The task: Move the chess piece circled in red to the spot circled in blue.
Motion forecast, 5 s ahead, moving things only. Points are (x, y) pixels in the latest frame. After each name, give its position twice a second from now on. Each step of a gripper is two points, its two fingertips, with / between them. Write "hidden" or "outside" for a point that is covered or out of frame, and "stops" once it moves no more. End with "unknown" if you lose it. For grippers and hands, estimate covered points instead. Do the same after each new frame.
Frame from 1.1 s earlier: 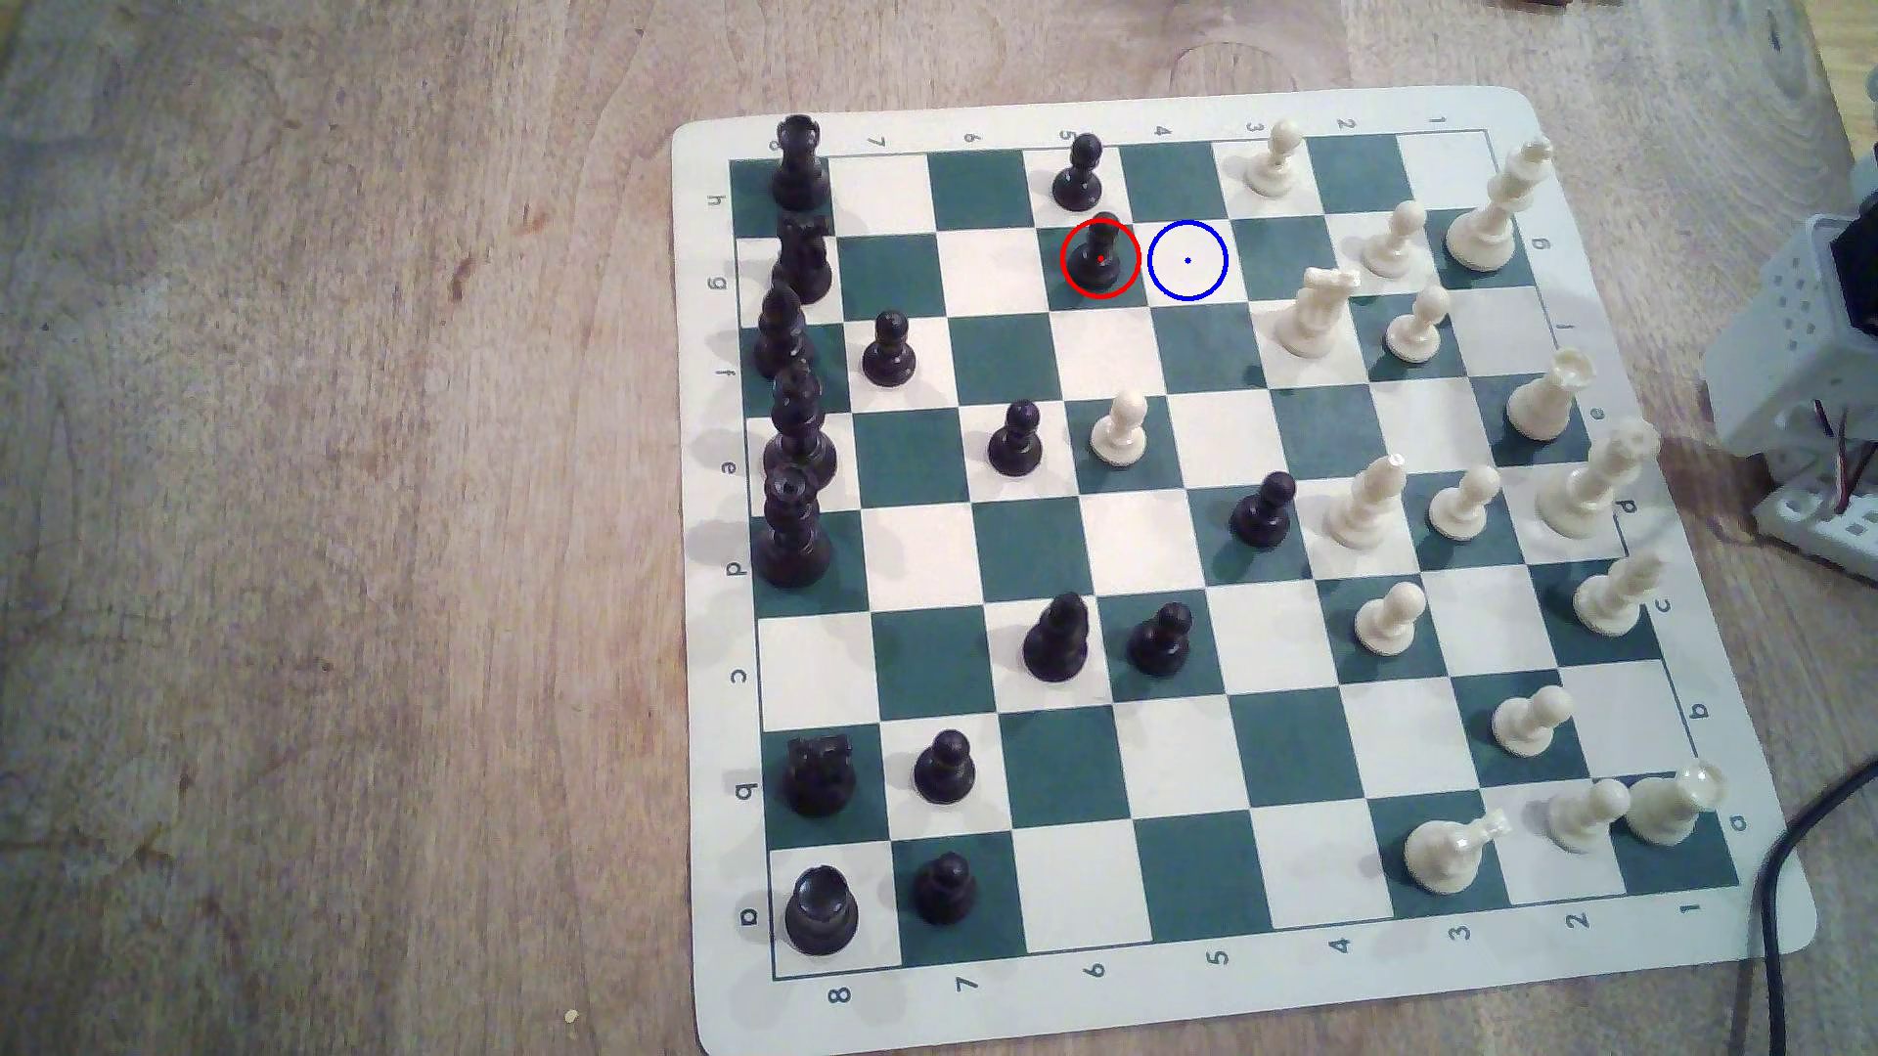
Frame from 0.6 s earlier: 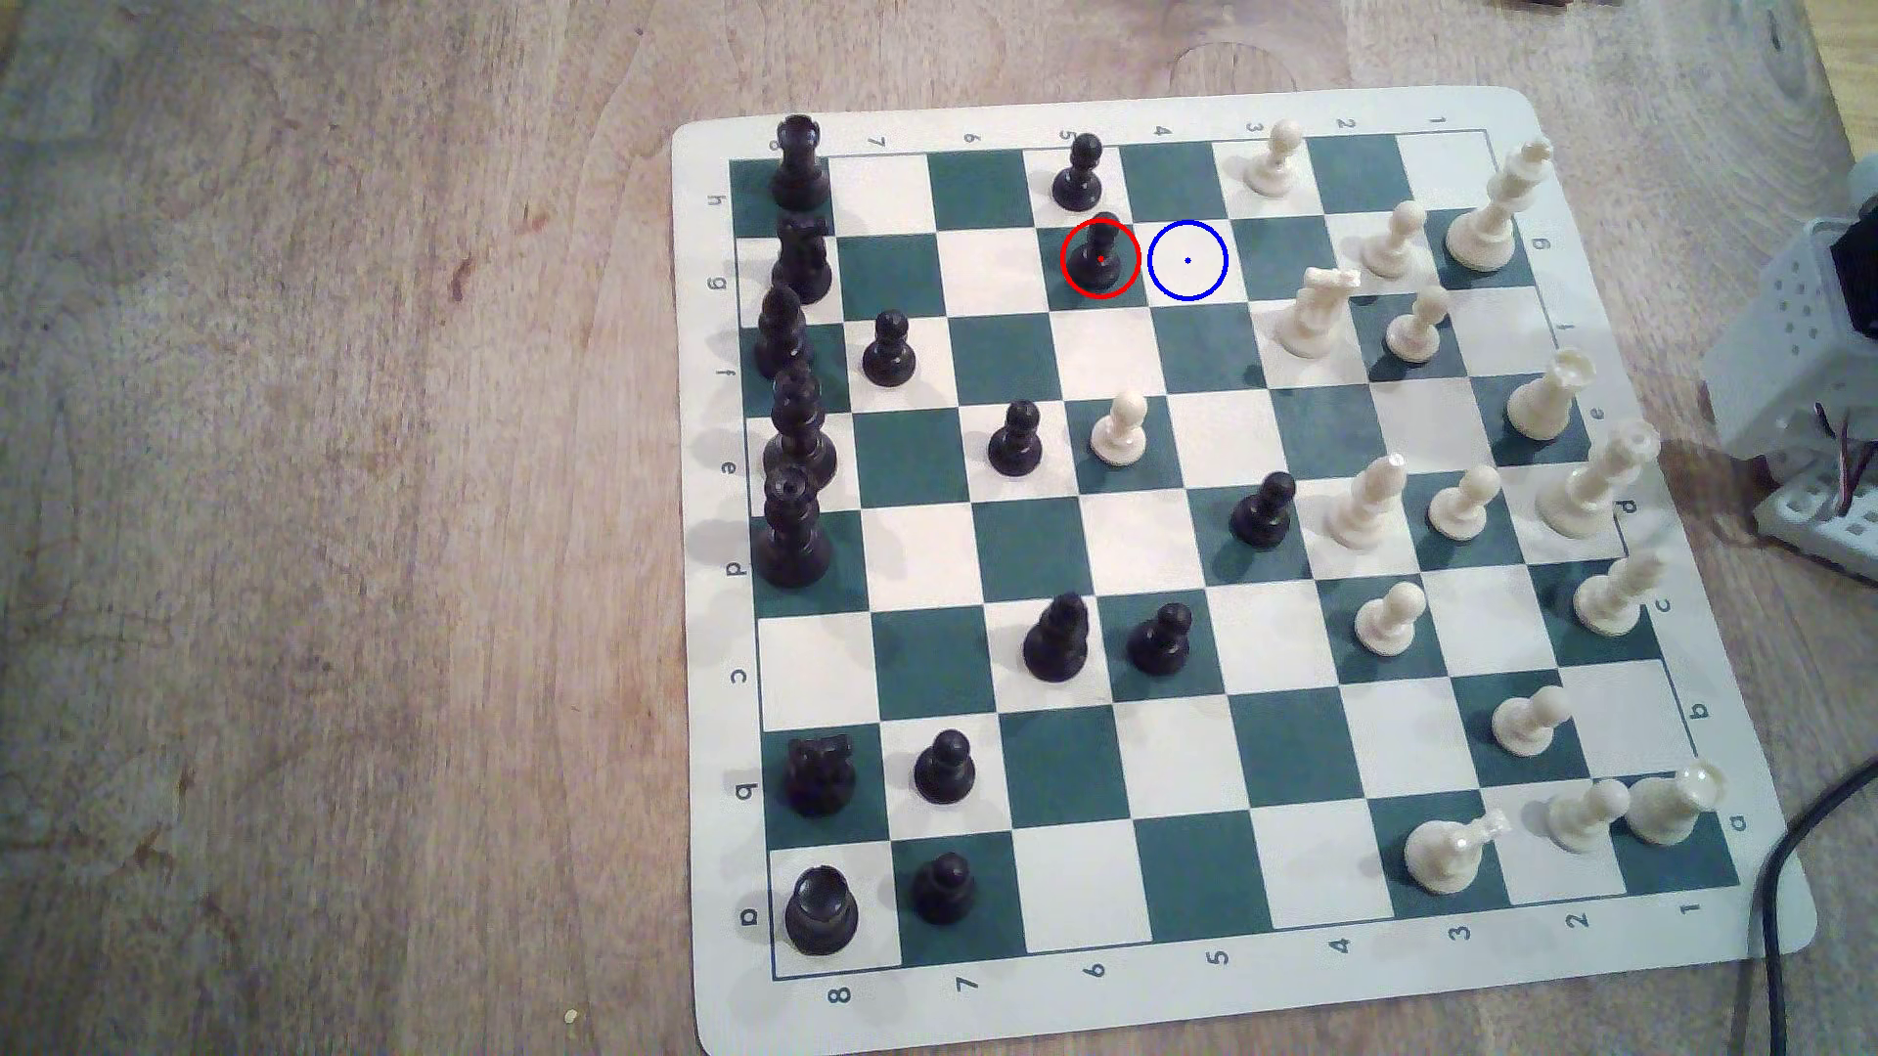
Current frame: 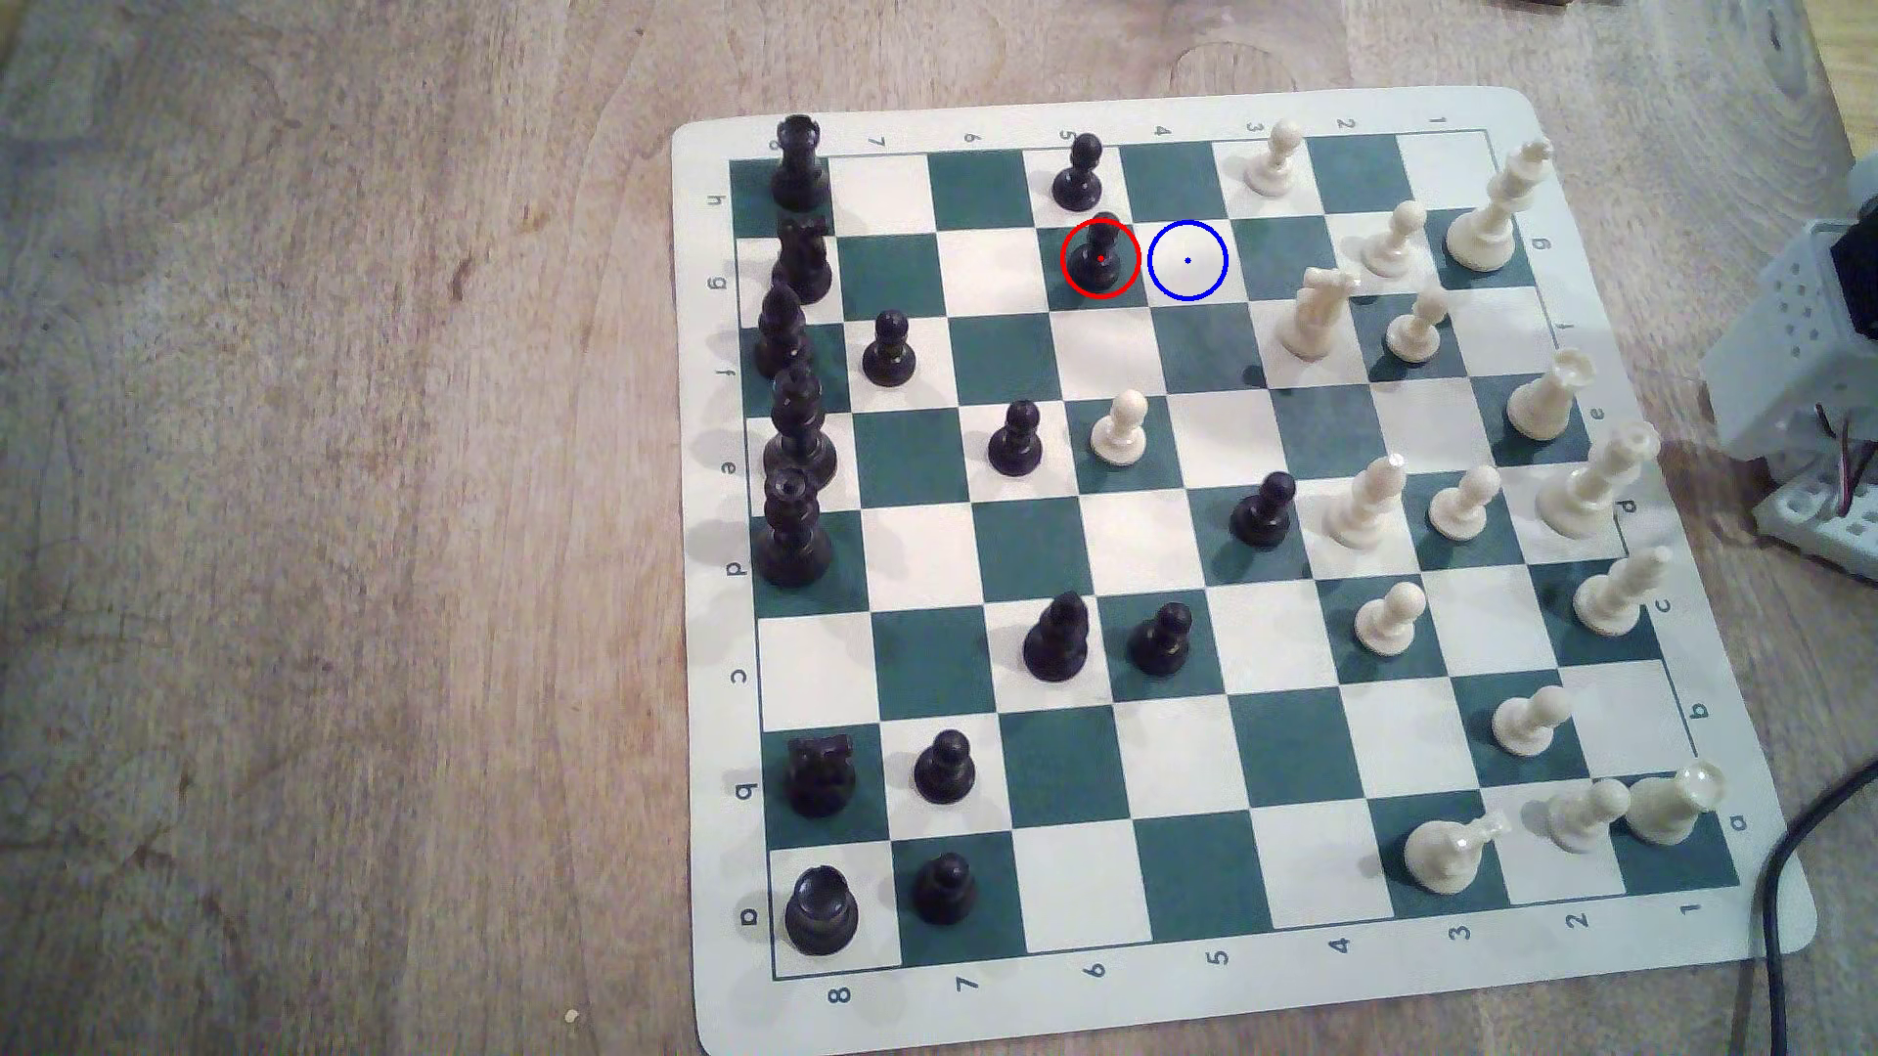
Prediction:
gripper: outside outside (1163, 96)/(1167, 81) (1195, 209)/(1201, 195) (1222, 330)/(1228, 310) (1137, 293)/(1145, 268) (1116, 282)/(1127, 252) (1087, 280)/(1098, 249) (1072, 249)/(1086, 214) (1063, 257)/(1075, 229) (1069, 273)/(1073, 261)

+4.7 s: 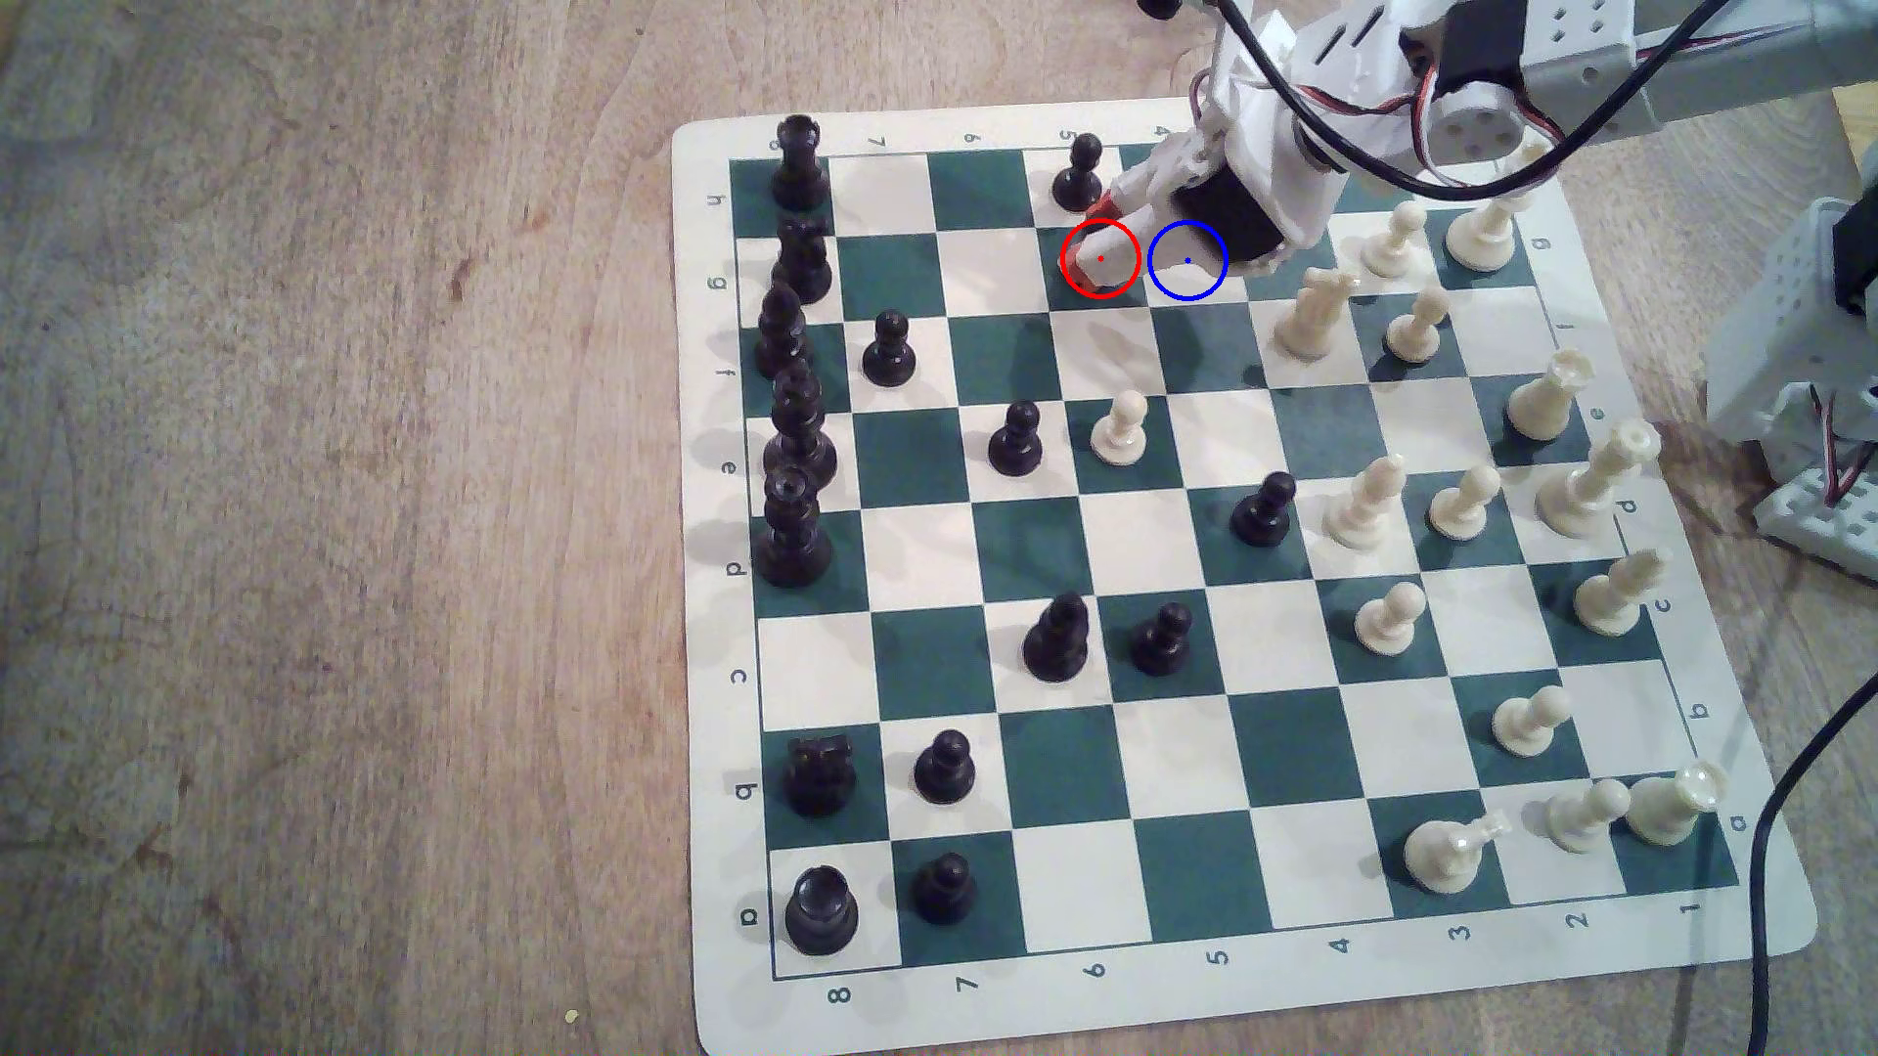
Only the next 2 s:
black pawn: (1098, 252) (1098, 252) (1130, 182) (1174, 206) (1209, 226)
gripper: (1065, 272)/(1076, 244) (1072, 275)/(1077, 263) (1106, 194)/(1110, 182) (1186, 228)/(1190, 216) (1183, 244)/(1187, 232)

